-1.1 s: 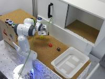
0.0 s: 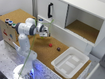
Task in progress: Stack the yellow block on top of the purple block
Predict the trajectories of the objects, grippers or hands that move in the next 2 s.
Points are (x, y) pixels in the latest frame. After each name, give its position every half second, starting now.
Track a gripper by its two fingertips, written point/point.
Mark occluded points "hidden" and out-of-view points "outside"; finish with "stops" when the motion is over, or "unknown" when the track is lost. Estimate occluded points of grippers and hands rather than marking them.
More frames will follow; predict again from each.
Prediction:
yellow block: (42, 37) (42, 37) (45, 35) (49, 38) (54, 41)
gripper: (44, 35)/(41, 35) (44, 35)/(42, 35) (46, 33)/(44, 33) (50, 34)/(49, 34) (55, 39)/(54, 38)

